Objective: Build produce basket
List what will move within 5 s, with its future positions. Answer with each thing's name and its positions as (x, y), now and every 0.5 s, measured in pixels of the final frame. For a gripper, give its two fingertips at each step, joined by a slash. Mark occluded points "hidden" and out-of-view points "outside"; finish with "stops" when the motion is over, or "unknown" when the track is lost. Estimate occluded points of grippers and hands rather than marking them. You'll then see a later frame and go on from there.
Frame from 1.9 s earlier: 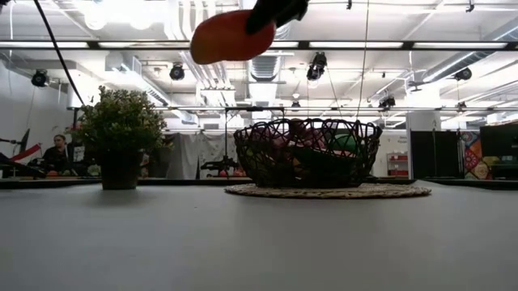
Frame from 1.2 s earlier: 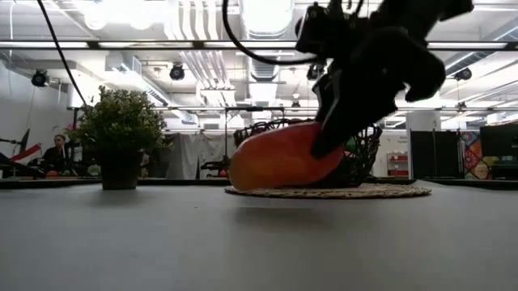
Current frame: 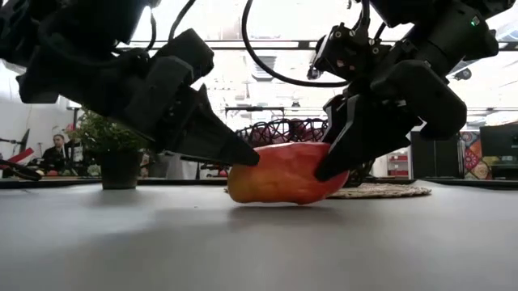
red-yellow mango: (287, 173) (289, 175) (290, 176) (291, 175) (312, 125) (309, 29) (302, 72) (295, 115) (293, 128) (293, 134) (293, 135)
robot's left gripper: (246, 158)/(255, 154) (247, 163)/(254, 163) (248, 163)/(253, 162) (248, 158)/(257, 149) (239, 76)/(239, 51) (229, 14)/outside outside (189, 2)/outside (190, 5)/outside stops
robot's right gripper: (318, 175)/(311, 171) (318, 175)/(310, 170) (309, 166)/(304, 165) (309, 165)/(305, 163) (334, 115)/(324, 118) (329, 21)/(323, 33) (283, 44)/(286, 46) (292, 112)/(301, 110) (286, 128)/(295, 124) (286, 134)/(297, 128) (285, 125)/(299, 118)

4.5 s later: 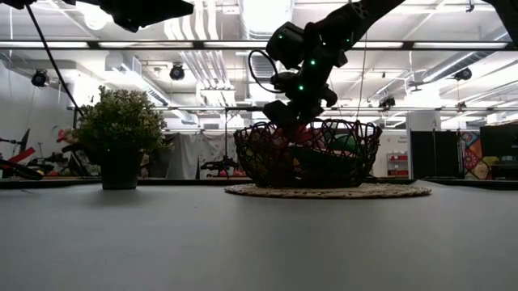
robot's left gripper: (190, 7)/outside (190, 7)/outside (189, 10)/outside (189, 11)/outside (189, 11)/outside (189, 11)/outside (189, 11)/outside (189, 11)/outside (206, 47)/(209, 19) (229, 37)/(235, 5) (226, 8)/outside
robot's right gripper: (286, 134)/(297, 128) (285, 125)/(299, 118) (294, 103)/(295, 102) (301, 115)/(301, 115) (298, 119)/(298, 119) (295, 115)/(295, 115) (295, 124)/(295, 124) (292, 124)/(292, 124) (255, 78)/(256, 78) (261, 70)/(261, 70) (384, 63)/(384, 63)

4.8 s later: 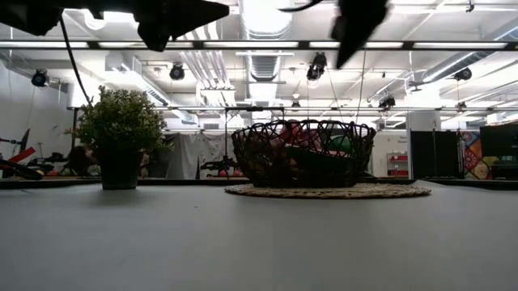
red bell pepper: hidden hidden hidden hidden hidden hidden hidden hidden (480, 123) (339, 24) (296, 27)
robot's left gripper: (225, 9)/outside (227, 9)/outside outside outside outside outside outside outside outside outside outside
robot's right gripper: (332, 69)/(332, 69) (442, 103)/(442, 103) (468, 118)/(468, 118) (508, 121)/(512, 119) outside outside outside outside outside/(513, 126) (344, 13)/(346, 14) outside

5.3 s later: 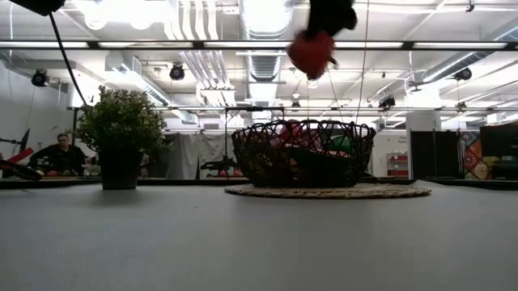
red bell pepper: (312, 53) (341, 92) (326, 116) (323, 132) (325, 137) stops
robot's left gripper: outside outside outside outside outside outside outside (191, 14)/(182, 9) (145, 16)/(145, 16) (121, 30)/(121, 30) (119, 39)/(119, 39)
robot's right gripper: (305, 37)/(312, 47) (343, 85)/(332, 86) (325, 101)/(314, 101) (324, 130)/(314, 129) (325, 132)/(314, 130) (327, 98)/(320, 99) outside/(262, 1) (309, 40)/(296, 49) (365, 45)/(353, 49) (393, 45)/(386, 48) (409, 24)/(403, 28)

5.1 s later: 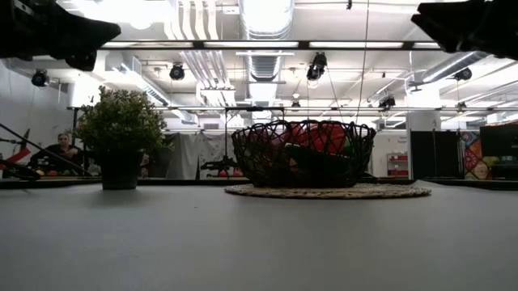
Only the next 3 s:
robot's left gripper: (120, 38)/(120, 38) (120, 42)/(120, 41) (121, 42)/(121, 42) (122, 46)/(122, 46) (123, 51)/(123, 51) stops
robot's right gripper: (409, 22)/(403, 28) (402, 33)/(396, 42) (404, 88)/(396, 90) stops

